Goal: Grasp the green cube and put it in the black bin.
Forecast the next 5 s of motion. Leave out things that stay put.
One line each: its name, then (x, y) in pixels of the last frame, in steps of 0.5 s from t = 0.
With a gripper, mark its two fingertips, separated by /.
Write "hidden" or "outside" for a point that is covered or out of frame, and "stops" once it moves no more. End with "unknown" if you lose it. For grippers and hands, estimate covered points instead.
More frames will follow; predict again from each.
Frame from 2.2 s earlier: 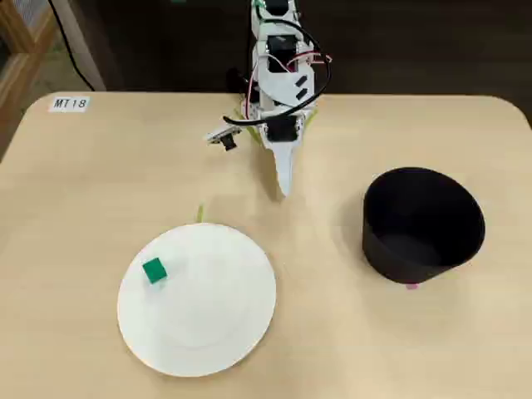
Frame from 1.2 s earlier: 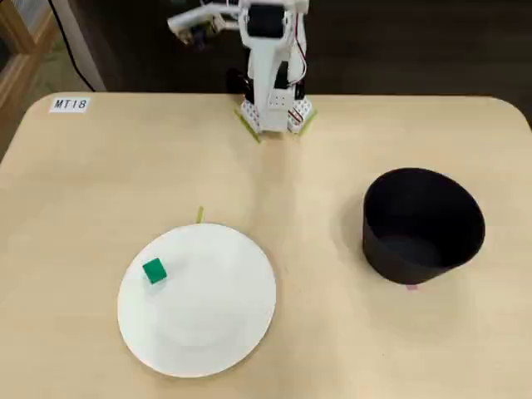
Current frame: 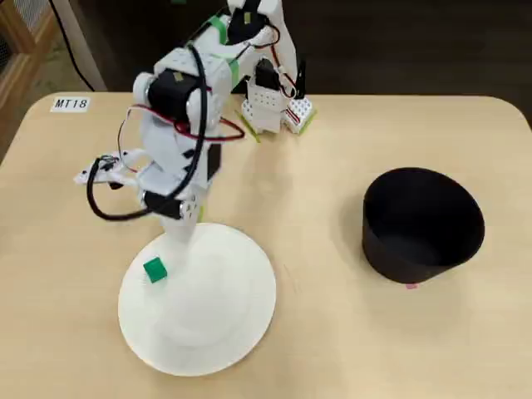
green cube: (155, 270) (155, 270) (155, 270) (155, 270) (165, 257) (179, 241) (292, 195) (445, 151) (436, 194) (425, 235) (406, 247)
white robot gripper: (180, 248)/(184, 244) (169, 252)/(176, 247) (141, 273)/(167, 256) (136, 280)/(168, 259) (152, 268)/(176, 247) (171, 252)/(185, 232) (297, 201)/(290, 188) (462, 154)/(433, 147) (465, 186)/(429, 173) (436, 185)/(398, 171) (315, 142)/(313, 138)

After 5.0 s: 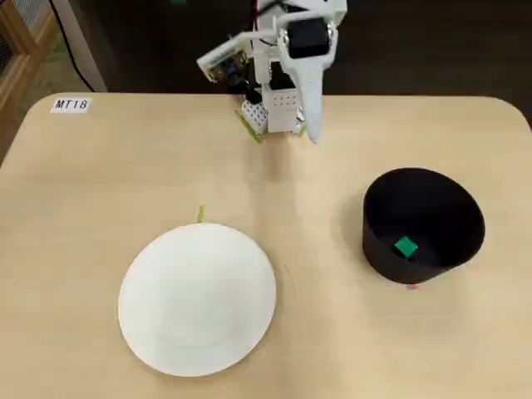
white robot gripper: (315, 142)/(313, 138) (288, 178)/(287, 173) (281, 185)/(281, 180) (278, 190)/(278, 185) (277, 192)/(277, 187) (276, 189)/(273, 186) (277, 181)/(272, 180) (281, 186)/(277, 184) (285, 192)/(282, 188) stops

